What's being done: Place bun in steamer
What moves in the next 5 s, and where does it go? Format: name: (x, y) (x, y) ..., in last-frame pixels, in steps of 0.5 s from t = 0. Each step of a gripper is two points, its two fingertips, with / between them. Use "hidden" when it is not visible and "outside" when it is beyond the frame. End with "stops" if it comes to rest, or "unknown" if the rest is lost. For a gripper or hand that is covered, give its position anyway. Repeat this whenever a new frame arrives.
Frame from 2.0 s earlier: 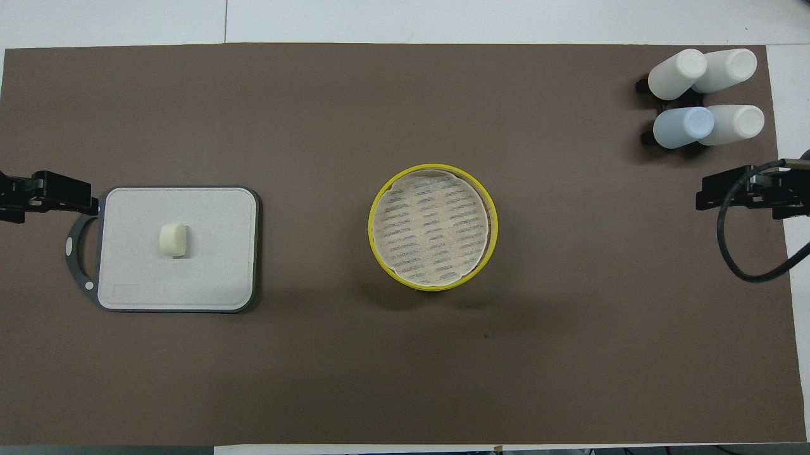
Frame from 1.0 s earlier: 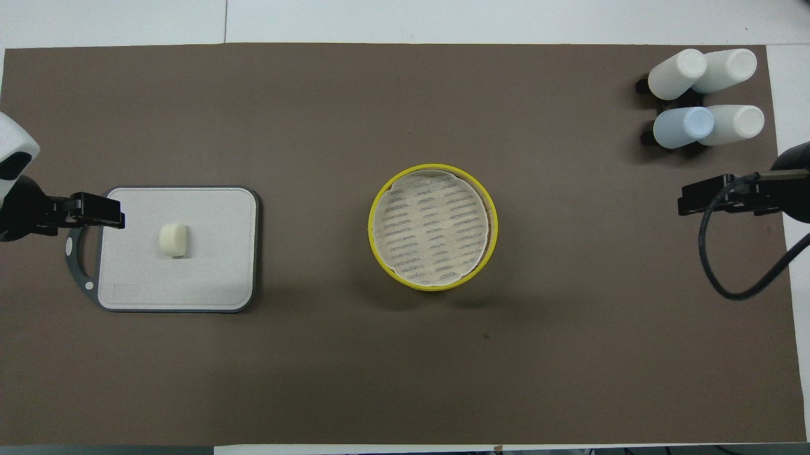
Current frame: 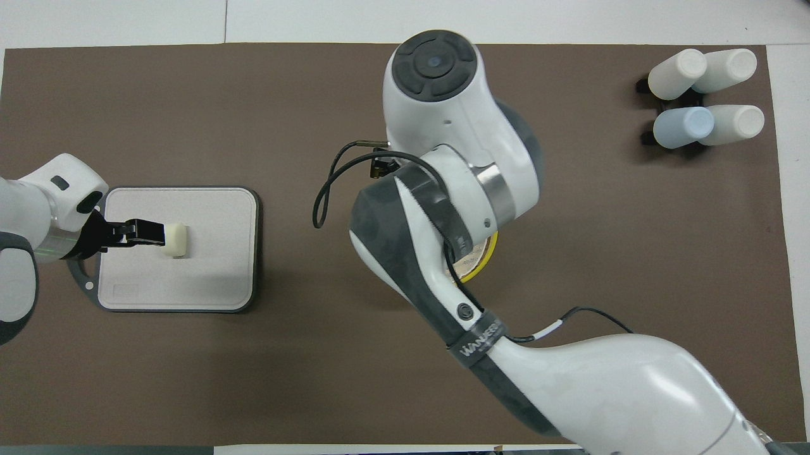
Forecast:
small white bun: (173, 240) (173, 240) (173, 240) (173, 240) (169, 227) (194, 199) (347, 211) hidden hidden hidden (423, 229)
yellow-rimmed woven steamer lid: (433, 227) (433, 227) (433, 227) (433, 227) (454, 219) (549, 182) (648, 162) (692, 156) (681, 158) (653, 159) (576, 170)
robot's left gripper: (170, 239)/(121, 247) (190, 237)/(145, 245) (186, 236)/(155, 241) (181, 237)/(167, 239) (173, 227)/(159, 229) (192, 184)/(177, 188) (372, 197)/(358, 203) (423, 217)/(410, 222) (436, 220)/(405, 231) (352, 175)/(303, 197) (177, 178)/(115, 192)
robot's right gripper: (414, 198)/(362, 192) (396, 212)/(346, 209) (389, 225)/(357, 223) (376, 234)/(366, 233) (377, 230)/(373, 230) (477, 183)/(472, 184) (598, 166)/(593, 167) (633, 170)/(628, 171) (620, 172)/(616, 174) (558, 167)/(553, 168) (391, 204)/(386, 204)

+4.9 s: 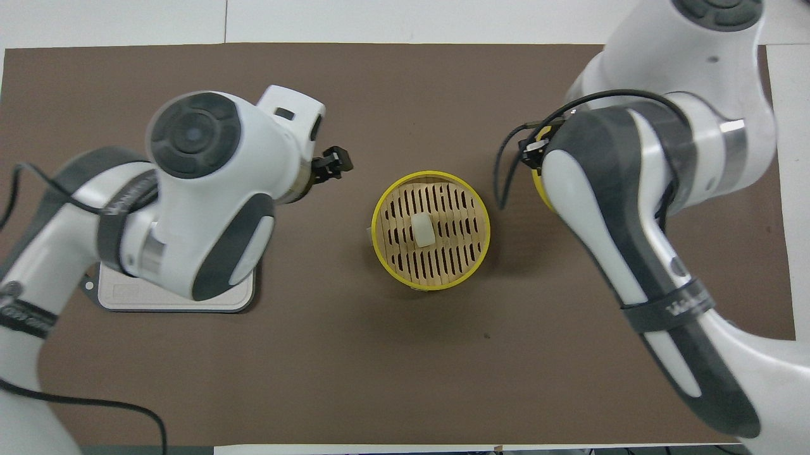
yellow-rimmed woven steamer lid: (604, 162) (506, 190) (435, 211) (431, 220) (433, 224) stops
robot's left gripper: (216, 170)/(157, 188) (119, 204)/(52, 211) (118, 218)/(49, 225) (127, 217)/(60, 225) (126, 215)/(59, 222) stops
robot's right gripper: (426, 202)/(421, 202) (374, 204)/(370, 204) (372, 209)/(367, 209) (371, 216)/(366, 216) (372, 221)/(367, 221) (372, 224)/(368, 224) (384, 224)/(356, 221) (520, 167)/(464, 160) (677, 177)/(610, 172) (765, 207)/(693, 205) (763, 231)/(693, 228)

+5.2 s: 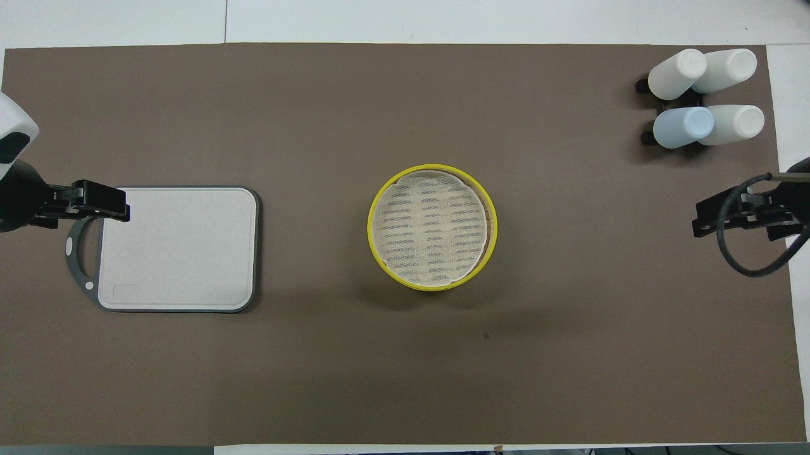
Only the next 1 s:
robot's right gripper: (773, 235)/(703, 231) (769, 213)/(700, 210) (777, 201)/(707, 197)

